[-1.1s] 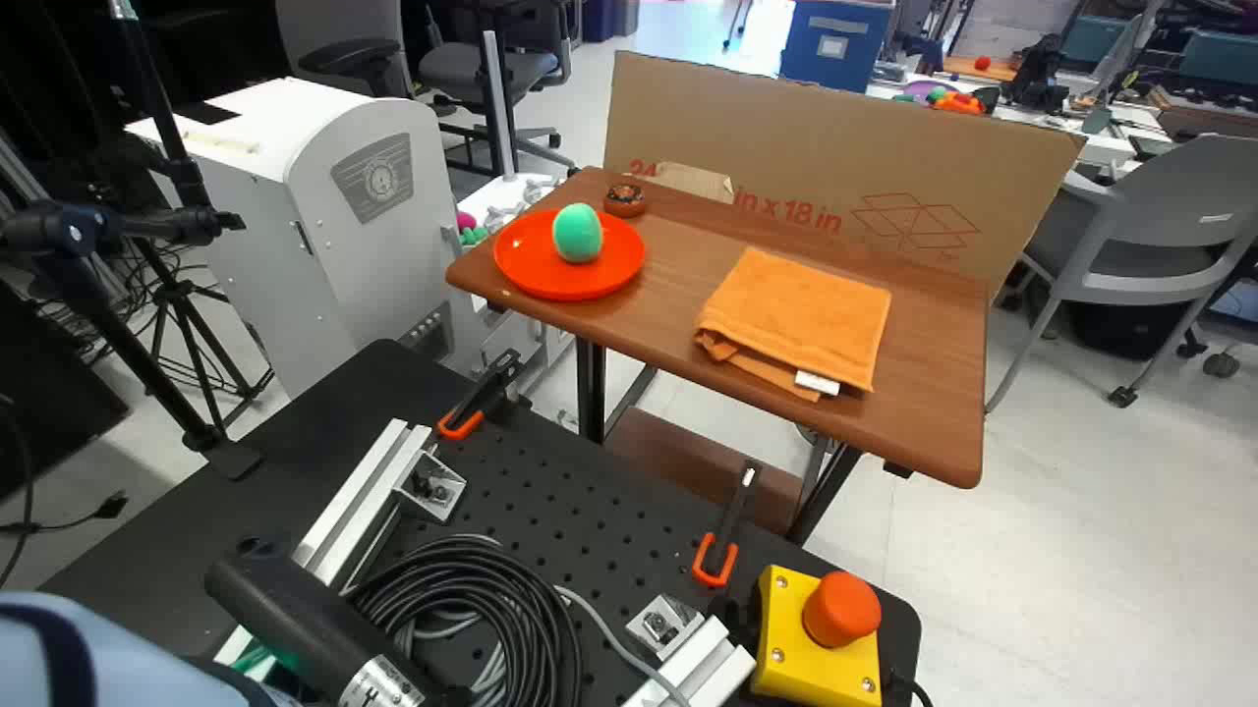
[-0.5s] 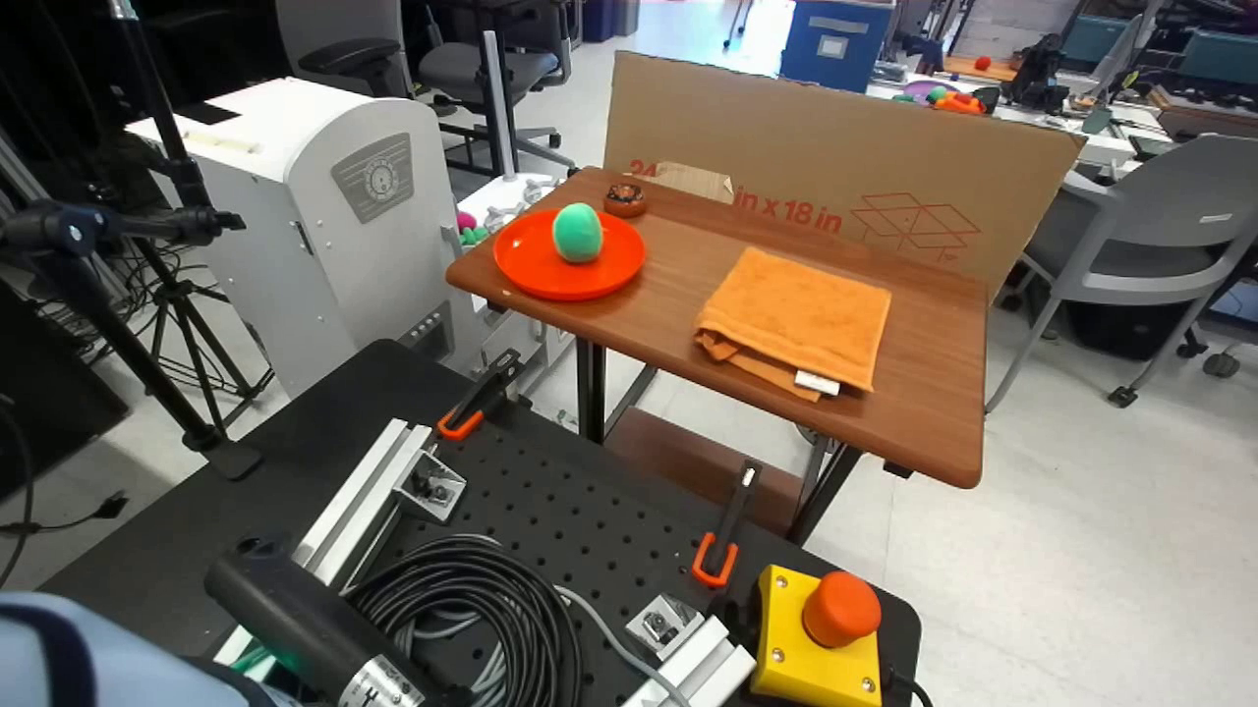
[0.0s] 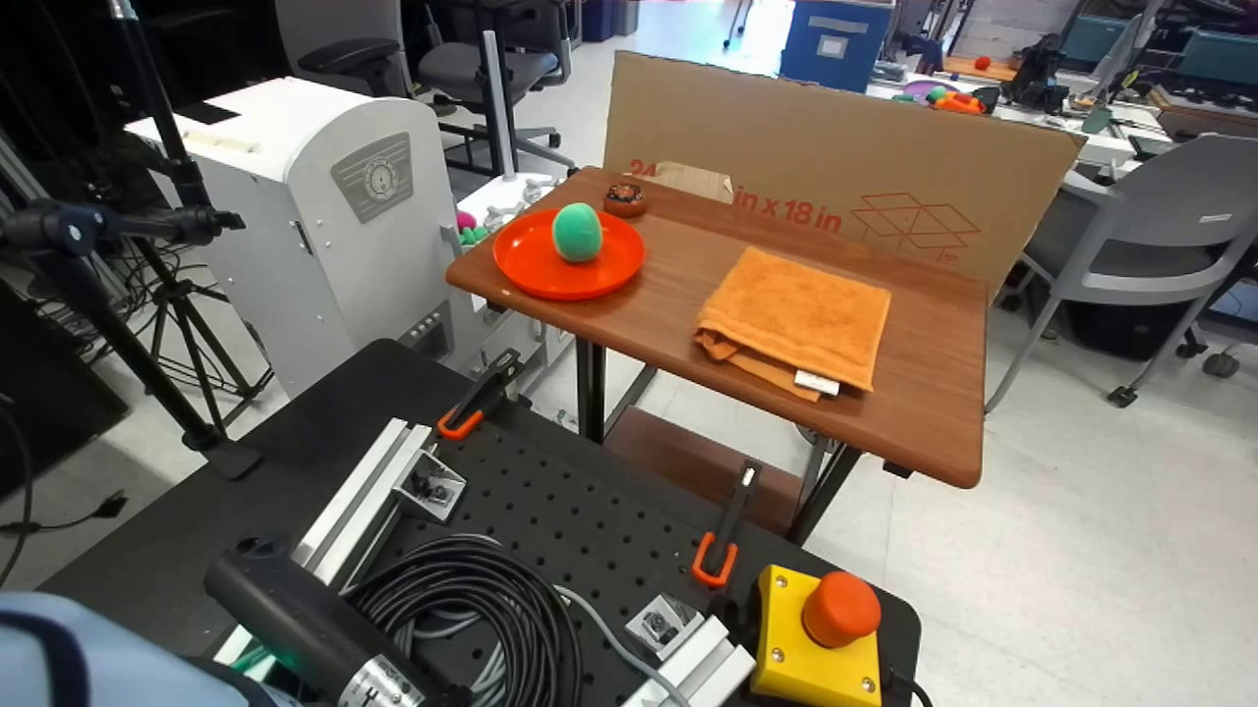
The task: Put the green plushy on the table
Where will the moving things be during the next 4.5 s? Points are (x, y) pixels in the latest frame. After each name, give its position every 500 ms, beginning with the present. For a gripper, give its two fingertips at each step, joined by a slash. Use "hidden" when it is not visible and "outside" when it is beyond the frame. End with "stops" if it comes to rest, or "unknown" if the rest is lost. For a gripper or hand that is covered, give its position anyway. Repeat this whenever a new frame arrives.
green plush ball: (578, 234) (578, 234) (578, 234) (578, 234) (578, 228) (609, 183) (648, 168) (677, 199) (689, 213) (688, 210)
gripper: (639, 3)/(534, 2) (619, 111)/(542, 97) (613, 172)/(547, 159) (614, 220)/(554, 211) (595, 236)/(564, 232) (600, 179)/(588, 176) (680, 153)/(668, 149) (701, 200)/(691, 196) (702, 214)/(676, 204) (699, 200)/(653, 184)

